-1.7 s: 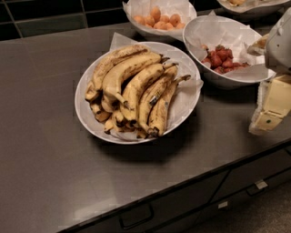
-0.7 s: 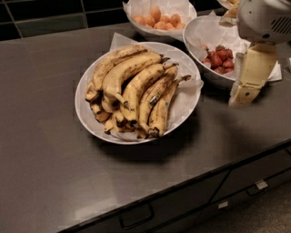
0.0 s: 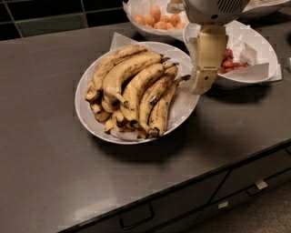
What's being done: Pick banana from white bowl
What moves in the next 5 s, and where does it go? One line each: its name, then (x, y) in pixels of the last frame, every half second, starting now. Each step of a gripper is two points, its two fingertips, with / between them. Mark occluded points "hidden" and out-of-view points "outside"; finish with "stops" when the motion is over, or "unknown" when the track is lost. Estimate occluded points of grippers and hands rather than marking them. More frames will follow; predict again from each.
robot gripper: (197, 92)/(169, 9) (174, 97)/(135, 21) (156, 94)/(114, 24) (146, 86)/(109, 25) (148, 76)/(126, 33) (146, 75)/(127, 35) (141, 77)/(122, 40) (140, 80)/(120, 45) (141, 82)/(122, 51) (139, 82)/(121, 53) (137, 81)/(120, 55)

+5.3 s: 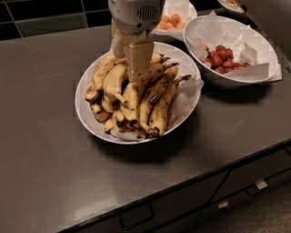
robot gripper: (135, 81)/(119, 56) (134, 81)/(118, 58) (133, 82)/(118, 60) (133, 82)/(117, 61) (132, 83)/(117, 63) stops

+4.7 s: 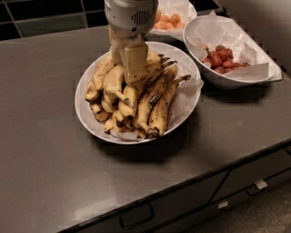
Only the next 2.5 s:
brown-spotted yellow banana: (137, 84) (137, 85) (138, 86) (139, 91) (139, 96) (139, 97)
robot gripper: (131, 82)/(118, 64) (130, 79)/(118, 64) (129, 76)/(118, 64) (128, 78)/(118, 64) (131, 79)/(121, 63) (132, 80)/(123, 62)

